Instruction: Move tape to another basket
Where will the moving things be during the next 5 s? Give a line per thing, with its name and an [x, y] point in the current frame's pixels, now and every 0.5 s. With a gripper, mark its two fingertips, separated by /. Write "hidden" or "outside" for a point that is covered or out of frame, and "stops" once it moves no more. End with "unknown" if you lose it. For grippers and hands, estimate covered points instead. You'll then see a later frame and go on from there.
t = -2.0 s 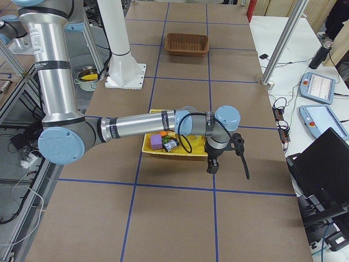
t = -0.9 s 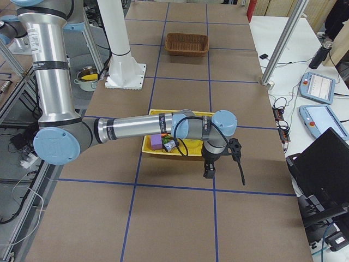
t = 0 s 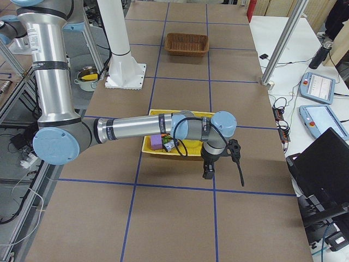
robot's right gripper: [203, 158]/[205, 176] [204, 156]/[206, 175] [209, 147]/[214, 164] [214, 139]/[220, 155] [213, 128]/[222, 143] [202, 124]/[211, 138] [196, 130]/[204, 143] [192, 134]/[201, 146] [190, 136]/[198, 148] [190, 137]/[198, 149] [194, 143]/[196, 147]

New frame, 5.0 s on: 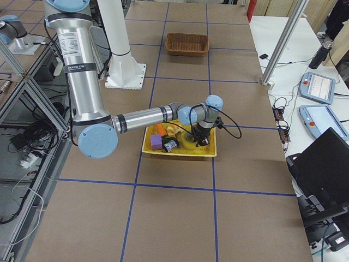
yellow tape roll: [190, 140] hidden hidden hidden hidden hidden [196, 42] [192, 35] [186, 28] [182, 26] [178, 25]
robot's left gripper: outside outside outside outside/[200, 0] outside/[203, 2] [207, 2]/[205, 3] [204, 8]/[203, 6] [200, 16]/[202, 8] [192, 25]/[196, 12] [183, 25]/[188, 11] [181, 26]/[185, 14]
robot's right gripper: [194, 143]/[196, 146] [197, 134]/[199, 136] [202, 116]/[204, 119] [210, 97]/[212, 100] [211, 78]/[212, 82] [207, 65]/[207, 69] [199, 54]/[199, 57] [191, 41]/[192, 45] [185, 35]/[185, 39] [179, 34]/[179, 37] [175, 33]/[176, 36]

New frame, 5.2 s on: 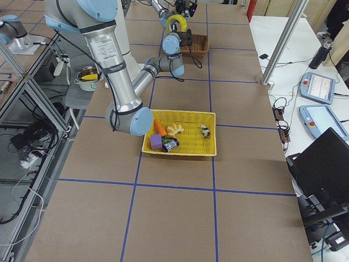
yellow tape roll: [177, 25] [177, 25] [178, 26] [178, 27] [178, 26] [178, 26] [178, 25] [179, 25] [185, 26] [193, 29] [198, 30]
robot's left gripper: [181, 25]/[185, 17] [182, 24]/[184, 20] [179, 27]/[184, 15] [178, 26]/[183, 12] [178, 25]/[183, 13] [178, 26]/[182, 15] [179, 23]/[181, 18] [179, 23]/[180, 19] [179, 22]/[181, 19] [188, 27]/[189, 25] [198, 29]/[198, 29]
robot's right gripper: [175, 33]/[176, 36] [176, 32]/[177, 36] [178, 34]/[178, 37] [178, 35]/[178, 39] [179, 35]/[179, 39] [178, 34]/[178, 37] [180, 30]/[180, 35] [180, 24]/[180, 39] [182, 32]/[183, 48] [198, 49]/[199, 65] [222, 68]/[224, 85]

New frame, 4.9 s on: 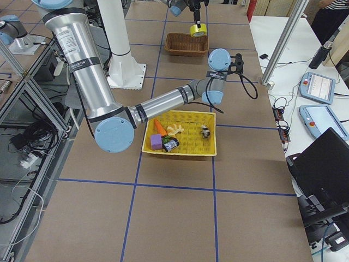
yellow tape roll: [198, 31] [198, 29] [196, 30] [191, 36] [185, 42] [182, 46] stops
robot's left gripper: [197, 31]/[197, 29] [197, 29]/[197, 29] [194, 31]/[193, 32] [185, 39]/[184, 40] [185, 40]/[183, 44] [191, 29]/[188, 36] [199, 6]/[196, 12] outside/[197, 1] stops
robot's right gripper: [217, 64]/[219, 81] [236, 85]/[239, 101] [227, 100]/[235, 111] [215, 108]/[223, 120] [207, 111]/[214, 125] [204, 114]/[210, 127] [206, 117]/[212, 130] [204, 129]/[210, 145] [197, 140]/[201, 157] [196, 143]/[198, 159] [195, 147]/[196, 164]

